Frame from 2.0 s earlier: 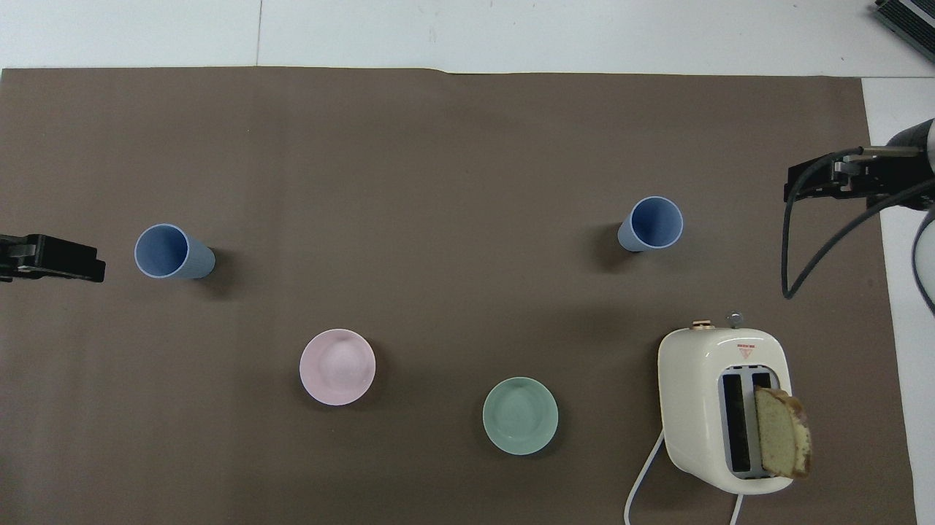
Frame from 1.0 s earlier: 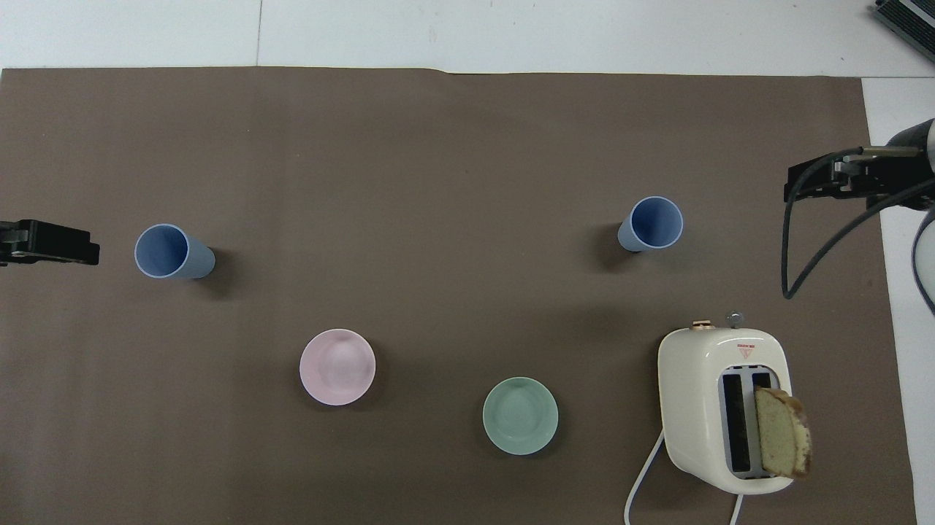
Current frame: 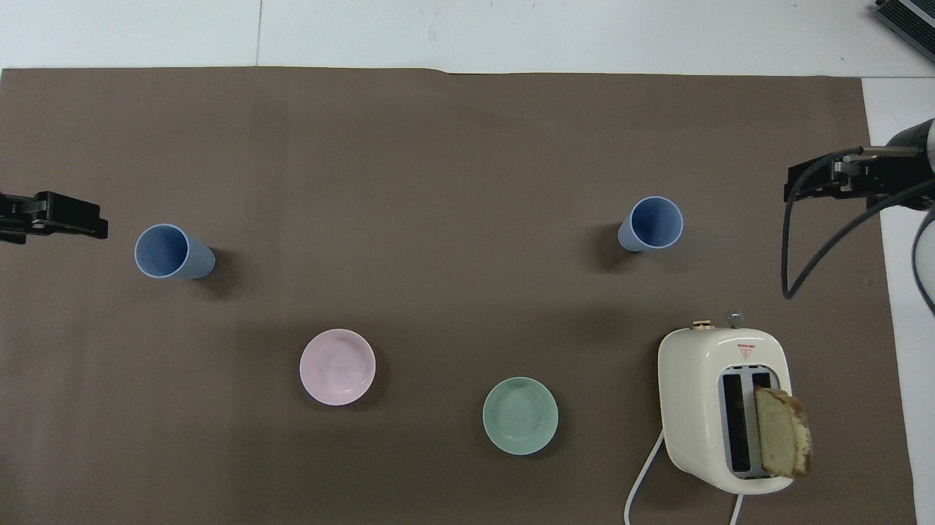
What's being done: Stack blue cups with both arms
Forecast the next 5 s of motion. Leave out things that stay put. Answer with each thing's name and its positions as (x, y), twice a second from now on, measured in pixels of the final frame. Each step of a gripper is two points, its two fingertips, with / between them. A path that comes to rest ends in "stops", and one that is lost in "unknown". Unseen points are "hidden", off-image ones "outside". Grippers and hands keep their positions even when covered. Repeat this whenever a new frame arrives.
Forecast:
blue cup: (172, 252) (172, 252) (172, 252) (172, 250) (170, 243) (220, 236) (330, 230) (392, 235) (417, 239) (423, 243) (427, 247)
robot's left gripper: (89, 217)/(19, 227) (133, 228)/(74, 239) (162, 253)/(107, 263) (150, 254)/(131, 257) (140, 243)/(137, 244) (235, 227)/(233, 228) (355, 239)/(352, 240) (390, 243)/(388, 244) (393, 245)/(390, 246) (402, 249)/(399, 249) (405, 247)/(390, 252)

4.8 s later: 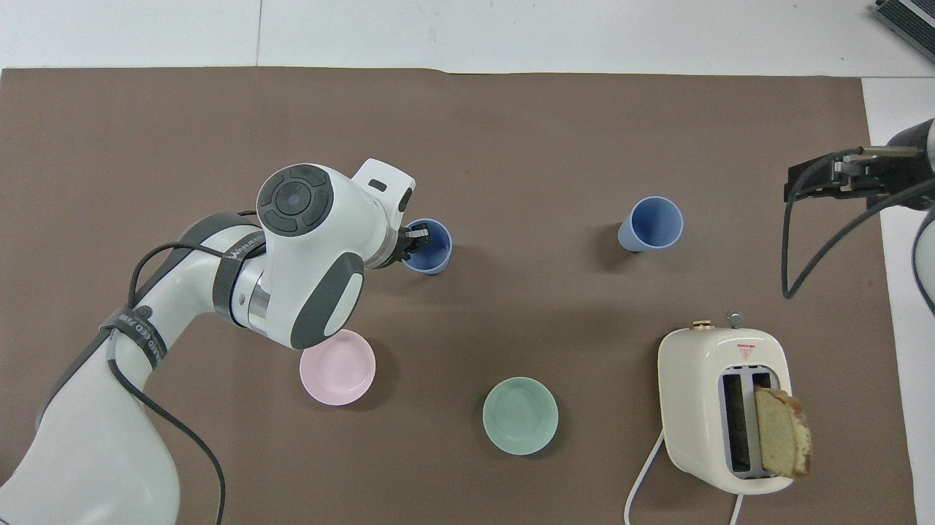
blue cup: (652, 225) (652, 225) (652, 225) (652, 225) (652, 225) (652, 225) (652, 225) (652, 225) (653, 225) (646, 221) (589, 200)
robot's left gripper: (402, 250)/(399, 251) (399, 235)/(354, 250) (313, 221)/(253, 238) (225, 241)/(153, 247) (161, 244)/(82, 248) (132, 245)/(51, 250) (112, 264)/(26, 269) (110, 270)/(24, 275) (108, 270)/(23, 276) stops
robot's right gripper: (865, 196)/(786, 190) (865, 196)/(786, 190) (864, 196)/(786, 190) (820, 190)/(750, 182) (760, 197)/(701, 190) (728, 210)/(673, 203) (711, 224)/(660, 219) (688, 227)/(649, 226) (672, 226)/(670, 226) (672, 206)/(669, 206) (591, 201)/(589, 201)

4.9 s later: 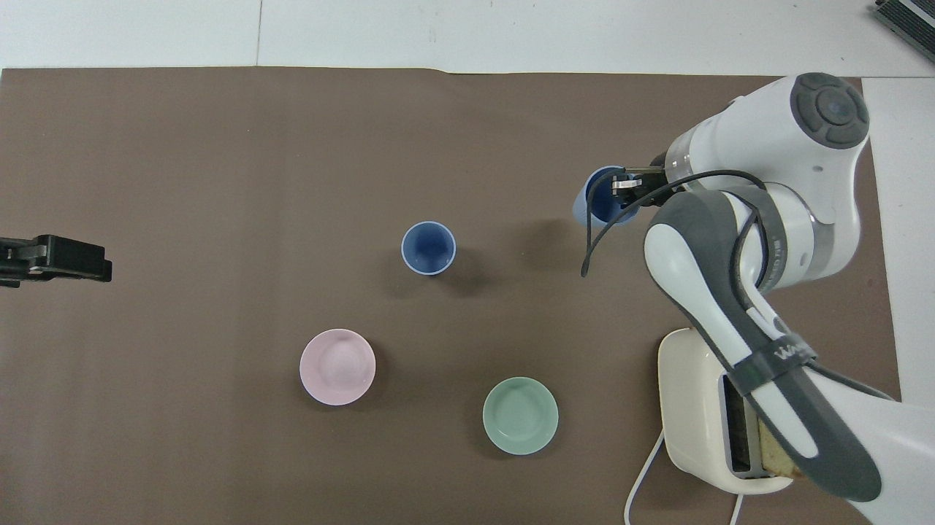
blue cup: (608, 197) (512, 213) (468, 226) (449, 228) (431, 233) (431, 235) (433, 238) (434, 240) (432, 245) stops
robot's right gripper: (607, 201)/(604, 201) (520, 223)/(518, 223) (486, 232)/(484, 232) (458, 232)/(455, 233) (457, 235)/(454, 235) (457, 238)/(454, 239) (460, 240)/(458, 240) (462, 239)/(455, 239) (477, 238)/(443, 239) (535, 218)/(478, 220) (662, 200)/(601, 201)

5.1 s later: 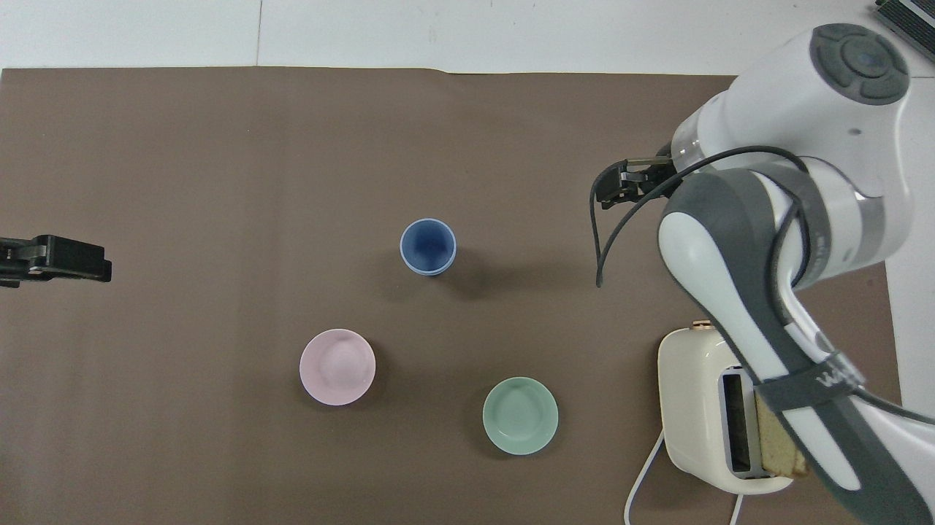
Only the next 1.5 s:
robot's right gripper: (692, 196)/(630, 194) (803, 193)/(735, 187) (843, 197)/(769, 190) (882, 202)/(807, 190)

